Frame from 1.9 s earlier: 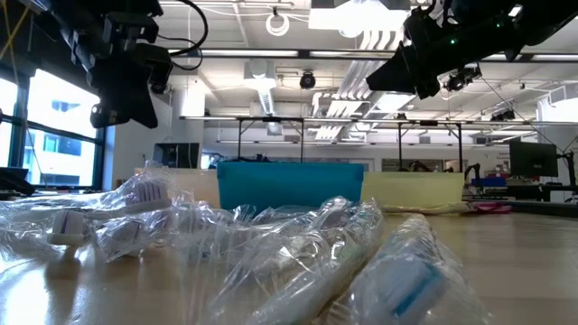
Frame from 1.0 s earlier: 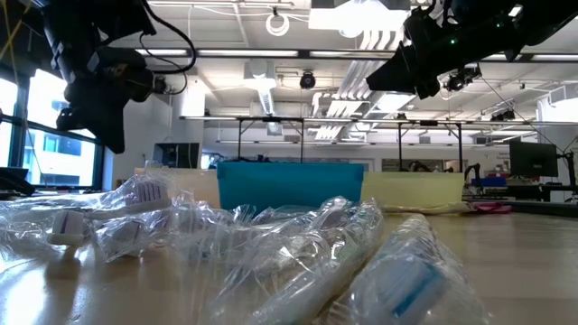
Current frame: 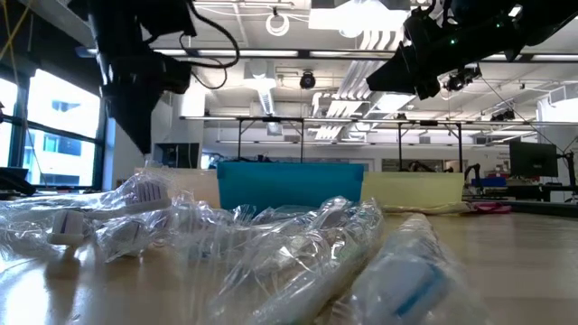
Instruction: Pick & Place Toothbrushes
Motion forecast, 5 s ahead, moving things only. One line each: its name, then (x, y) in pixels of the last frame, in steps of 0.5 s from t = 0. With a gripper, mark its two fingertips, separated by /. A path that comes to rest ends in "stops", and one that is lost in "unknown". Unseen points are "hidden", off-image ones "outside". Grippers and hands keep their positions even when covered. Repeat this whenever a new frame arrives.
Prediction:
wrapped green toothbrush: hidden hidden hidden hidden hidden hidden (61, 189) (123, 155) (221, 105) (271, 107) (287, 142)
robot's left gripper: (146, 154)/(146, 154) (111, 190)/(111, 190) (112, 193)/(108, 196) (122, 194)/(119, 197) (117, 214)/(111, 219) (114, 219)/(110, 220) (110, 211)/(110, 211) (186, 153)/(186, 153) (262, 72)/(262, 72) (294, 70)/(294, 70) (308, 118)/(308, 118)
robot's right gripper: (367, 82)/(370, 87) (367, 82)/(370, 88) (367, 82)/(370, 88) (367, 82)/(370, 88) (368, 84)/(370, 89) (368, 85)/(371, 90) (368, 85)/(371, 90) (368, 84)/(370, 89) (372, 90)/(372, 95) stops

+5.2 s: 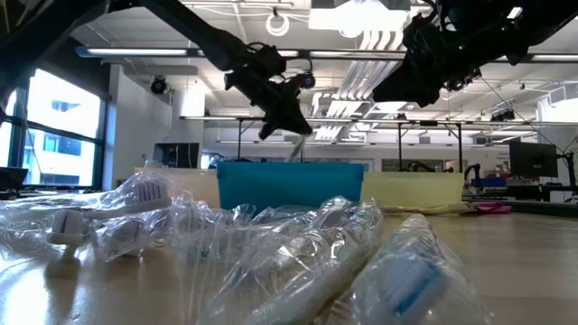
wrapped green toothbrush: (294, 157) (292, 175) hidden hidden hidden hidden hidden hidden hidden hidden hidden
robot's left gripper: (309, 133)/(309, 133) (308, 150)/(309, 150) (301, 162)/(302, 162) (301, 162)/(303, 161) (300, 163)/(303, 160) (303, 160)/(310, 154) (304, 158)/(311, 152) (306, 159)/(313, 153) (315, 129)/(321, 123) (280, 92)/(284, 85) (227, 58)/(225, 49)

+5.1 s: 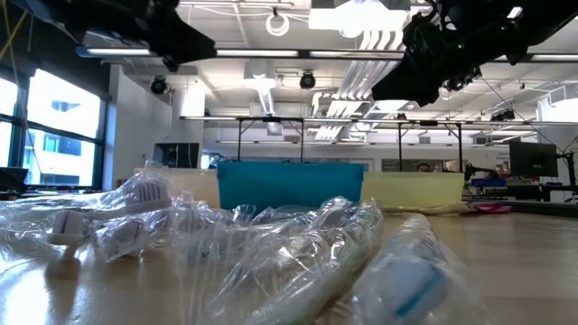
robot's left gripper: (216, 52)/(213, 44) (171, 20)/(163, 9) (159, 18)/(149, 6) (157, 31)/(146, 19) (156, 32)/(146, 20) (157, 33)/(146, 20) (157, 33)/(147, 21) (157, 34)/(146, 21) (154, 42)/(144, 30) stops
robot's right gripper: (372, 92)/(373, 97) (371, 90)/(372, 96) (371, 89)/(372, 95) (371, 89)/(372, 95) (371, 89)/(372, 95) (371, 89)/(372, 95) (364, 60)/(364, 67) (362, 8)/(359, 16) (337, 19)/(333, 24) (342, 47)/(336, 54) (372, 53)/(364, 65)

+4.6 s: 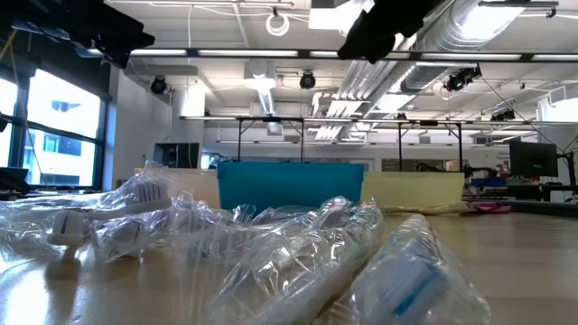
wrapped blue and white toothbrush: (289, 229) (289, 229) (289, 229) (289, 229) (289, 229) (289, 229) (289, 229) (301, 225) (313, 221) (325, 217) (306, 219)
teal plastic bin: (290, 190) (290, 190) (290, 190) (290, 190) (290, 190) (290, 190) (290, 190) (295, 190) (300, 190) (304, 190) (304, 190)
robot's left gripper: (154, 41)/(144, 29) (154, 42)/(144, 30) (154, 42)/(144, 30) (154, 42)/(144, 30) (151, 50)/(140, 38) (149, 53)/(139, 41) (147, 59)/(136, 48) stops
robot's right gripper: (348, 46)/(342, 56) (383, 65)/(375, 76) (349, 21)/(339, 33) (360, 43)/(345, 56) (329, 109)/(316, 118) (328, 107)/(314, 116) (323, 122)/(312, 127) (331, 195)/(319, 196) (352, 216)/(340, 216) (384, 231)/(370, 230) (370, 226)/(366, 226)

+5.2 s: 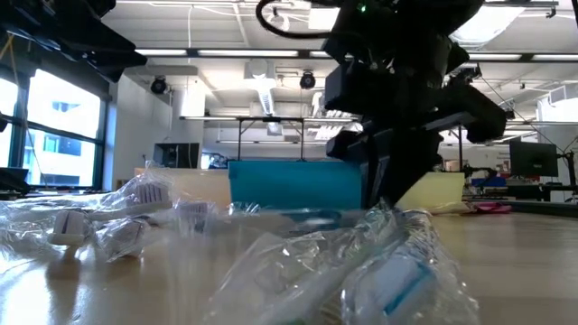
wrapped blue and white toothbrush: (296, 220) (285, 69) (289, 60) (292, 51) (290, 44) (285, 40) (280, 36) stops
robot's left gripper: (146, 62)/(135, 50) (146, 60)/(136, 47) (157, 35)/(148, 19) (168, 37)/(168, 26) (174, 54)/(176, 44) (193, 61)/(196, 51) (201, 52)/(205, 38) (220, 51)/(223, 38) (236, 39)/(237, 25) (242, 32)/(243, 21) (263, 27)/(265, 17)
robot's right gripper: (371, 214)/(369, 214) (351, 102)/(349, 103) (325, 45)/(324, 46) (319, 69)/(320, 70) (318, 72)/(318, 73) (314, 74)/(314, 74) (307, 62)/(307, 62) stops

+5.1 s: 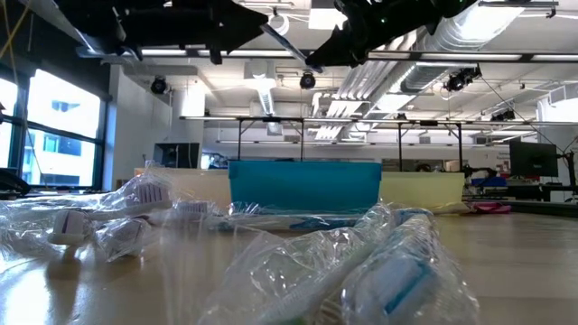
wrapped blue and white toothbrush: (277, 35) (278, 36) (278, 38) (279, 39) (278, 48) (239, 77) (214, 88) (210, 116) (206, 144) (205, 163) (203, 170)
robot's left gripper: (266, 28)/(269, 19) (268, 25)/(270, 16) (269, 20)/(269, 19) (270, 24)/(270, 23) (269, 34)/(269, 33) (233, 64)/(234, 63) (207, 74)/(208, 73) (207, 110)/(208, 109) (205, 137)/(206, 136) (205, 155)/(206, 154) (202, 161)/(207, 157)
robot's right gripper: (307, 63)/(308, 63) (307, 63)/(308, 63) (308, 64)/(308, 64) (308, 65)/(309, 67) (324, 54)/(327, 60) (359, 76)/(358, 81) (352, 72)/(352, 76) stops

